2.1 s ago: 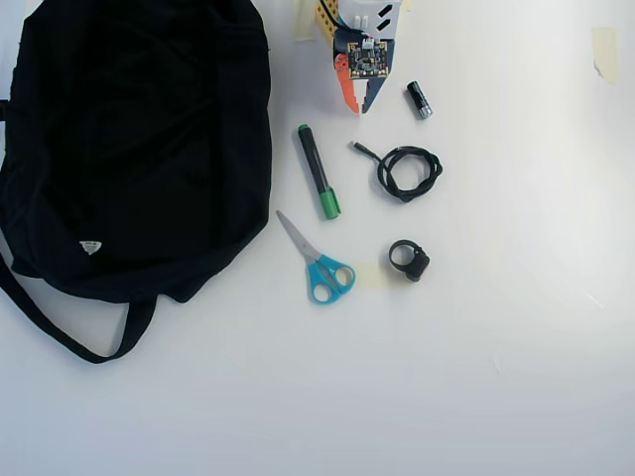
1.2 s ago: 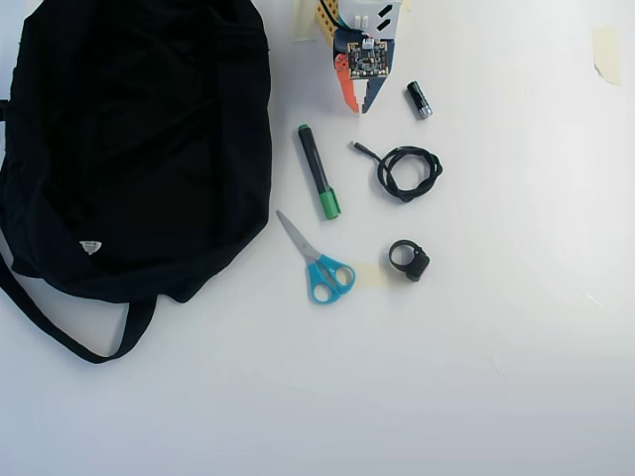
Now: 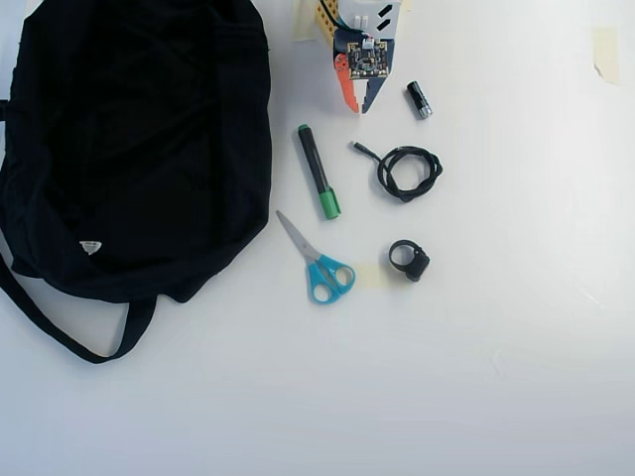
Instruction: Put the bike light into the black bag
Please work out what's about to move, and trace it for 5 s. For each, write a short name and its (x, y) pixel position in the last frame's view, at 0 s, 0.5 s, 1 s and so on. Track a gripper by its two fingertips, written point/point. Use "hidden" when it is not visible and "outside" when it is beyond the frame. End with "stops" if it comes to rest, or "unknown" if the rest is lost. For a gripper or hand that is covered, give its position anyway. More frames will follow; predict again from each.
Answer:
gripper: (362, 108)/(362, 108) (364, 125)/(363, 125) (402, 195)/(402, 195) (433, 293)/(433, 293) (431, 297)/(431, 297) (442, 235)/(442, 235) (430, 175)/(429, 175) (417, 151)/(417, 151) (413, 179)/(413, 179) (418, 217)/(412, 231) (434, 252)/(429, 274)

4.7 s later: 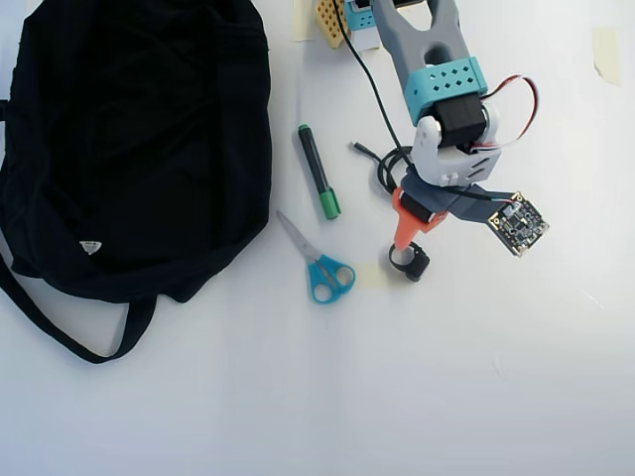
gripper: (429, 231)/(423, 252) (435, 252)/(429, 274) (431, 244)/(425, 266) (428, 243)/(423, 265) (428, 243)/(423, 265) (423, 244)/(417, 266) (407, 247)/(400, 269) (409, 253)/(402, 277) (412, 259)/(404, 284) stops

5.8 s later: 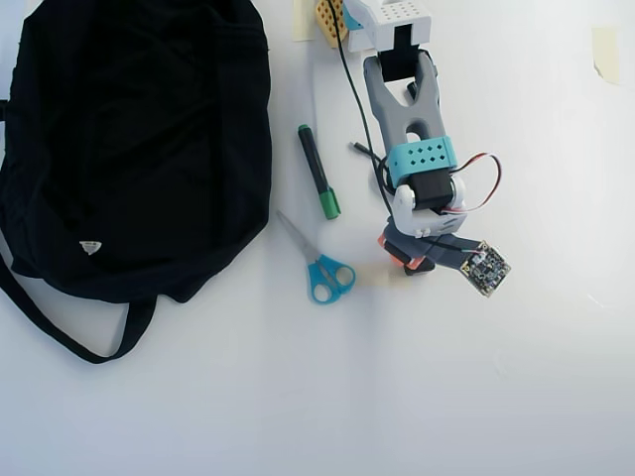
black bike light with strap: (417, 257) (413, 256) (409, 255) (403, 246) (391, 202) (338, 165) (275, 129) (211, 93) (160, 82) (159, 96) (159, 96)
gripper: (412, 260)/(411, 263) (412, 258)/(412, 258) (410, 250)/(410, 251) (388, 259)/(388, 259) (367, 220)/(366, 220) (360, 135)/(360, 135) (330, 122)/(330, 122) (207, 95)/(207, 95) (143, 79)/(130, 71) (296, 133)/(295, 134) (347, 102)/(347, 102)

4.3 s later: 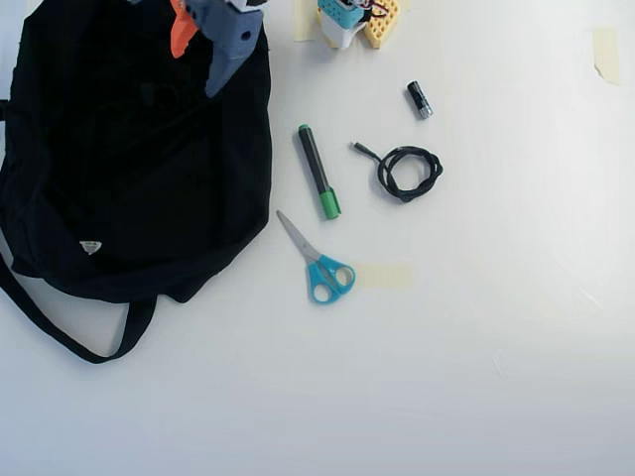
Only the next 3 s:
gripper: (203, 104)/(167, 94) (338, 110)/(338, 110) (360, 100)/(360, 100) (365, 103)/(364, 103) stops

